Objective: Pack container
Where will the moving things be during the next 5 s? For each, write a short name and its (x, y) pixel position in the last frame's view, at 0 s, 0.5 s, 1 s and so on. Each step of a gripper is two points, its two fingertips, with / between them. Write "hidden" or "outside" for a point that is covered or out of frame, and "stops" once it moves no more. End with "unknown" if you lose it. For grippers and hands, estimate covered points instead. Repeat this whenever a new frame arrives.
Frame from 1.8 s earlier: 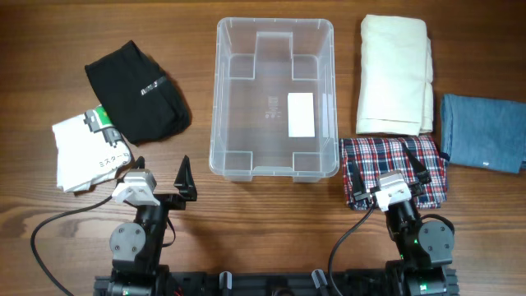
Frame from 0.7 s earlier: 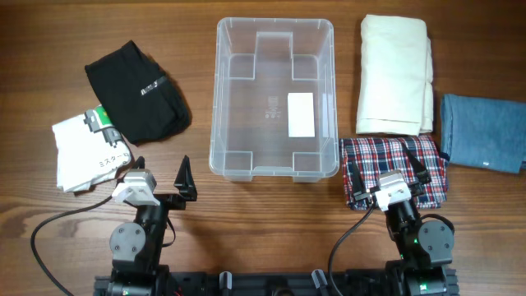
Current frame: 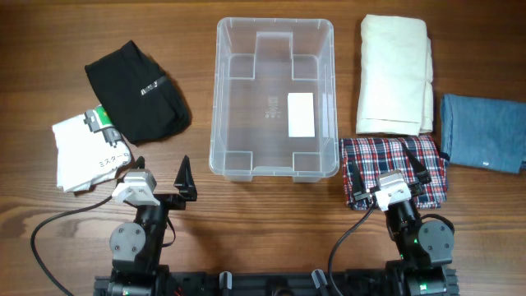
robot's right gripper: (355, 162)/(400, 145) (337, 174)/(377, 148) (324, 190)/(358, 156) (361, 158)/(409, 133) (365, 122)/(414, 108) (365, 98)/(412, 89) (402, 85)/(445, 91) (427, 65)/(467, 73) (413, 72)/(447, 79) (406, 87)/(438, 97) (408, 95)/(423, 102)

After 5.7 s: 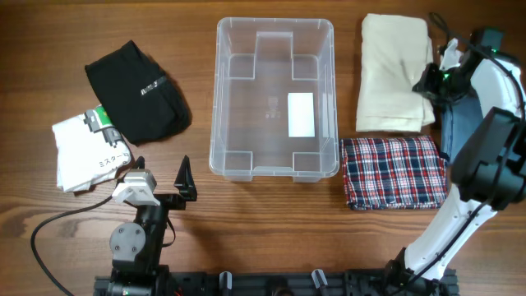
folded cream cloth: (395, 74) (368, 56) (338, 46) (291, 73) (270, 84) (268, 97) (267, 103) (268, 108) stops
robot's right gripper: (416, 85)/(418, 86) (437, 21)/(438, 22) (341, 33)/(342, 32) (278, 68)/(280, 67) (277, 69)/(280, 69) (271, 92)/(273, 92) (269, 104)/(270, 104) (274, 114)/(294, 108) (291, 93)/(313, 86) (361, 99)/(389, 101) (434, 131)/(469, 154)

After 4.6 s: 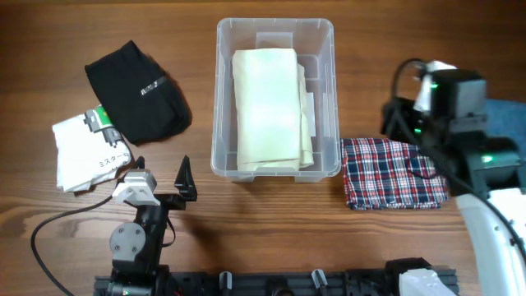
folded red plaid cloth: (394, 173) (394, 173) (394, 173) (394, 173) (392, 172) (390, 171) (397, 150) (412, 118) (357, 46) (275, 30) (265, 44)
robot's right gripper: (385, 108)/(417, 115) (435, 137)/(469, 162) (416, 159)/(450, 184) (422, 155)/(455, 179) (414, 157)/(443, 181) (415, 162)/(428, 174) (413, 169)/(414, 171) (440, 103)/(442, 104) (392, 40)/(394, 40) (312, 15)/(314, 16) (290, 33)/(292, 35)

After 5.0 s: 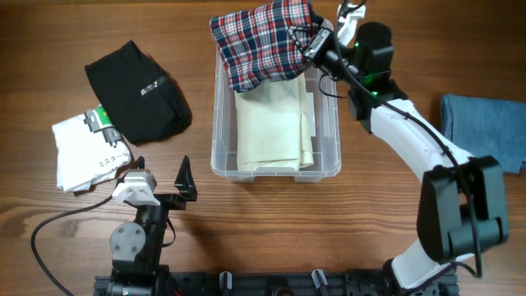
folded red plaid cloth: (265, 44) (263, 52) (266, 59) (270, 65) (270, 66) stops
robot's right gripper: (290, 33)/(292, 35) (289, 42)/(291, 44) (291, 51)/(294, 53) (295, 58)/(298, 60) (288, 49)/(307, 55) (290, 21)/(317, 21) (279, 32)/(289, 30) (271, 64)/(284, 62) (277, 35)/(296, 32) (449, 62)/(471, 74) (517, 123)/outside

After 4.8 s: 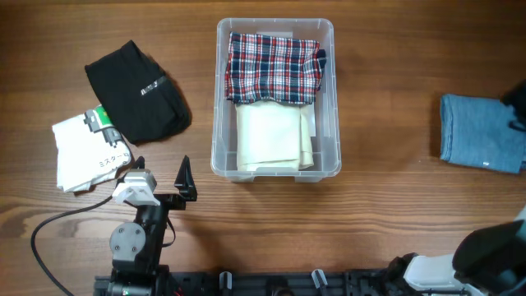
folded blue jeans: (485, 133) (485, 133) (485, 133) (485, 133) (485, 133) (465, 123) (424, 108) (424, 108) (424, 108) (425, 108) (424, 98)
robot's right gripper: (511, 99)/outside (500, 137)/(514, 159) (511, 135)/(511, 135) outside outside (485, 132)/(485, 132) (455, 125)/(455, 125) (512, 77)/(512, 78) (464, 86)/(501, 99) (442, 100)/(471, 111) (450, 106)/(453, 108)

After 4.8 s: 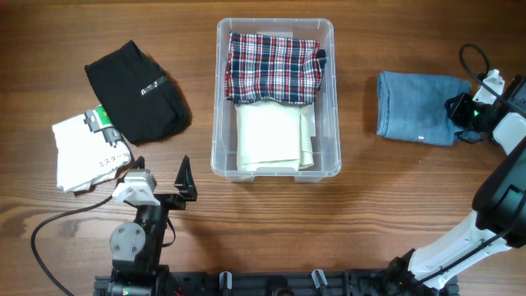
folded blue jeans: (425, 108) (421, 83) (418, 59) (369, 62) (282, 95) (260, 107) (261, 114) (268, 123) (274, 131) stops
robot's right gripper: (449, 105)/(454, 108) (461, 98)/(465, 100) (488, 58)/(491, 60) (394, 62)/(396, 62) (296, 81)/(299, 82) (277, 86)/(280, 88) (284, 98)/(288, 100) (292, 113)/(295, 115) (286, 111)/(304, 119) (282, 107)/(322, 103) (306, 112)/(309, 111)

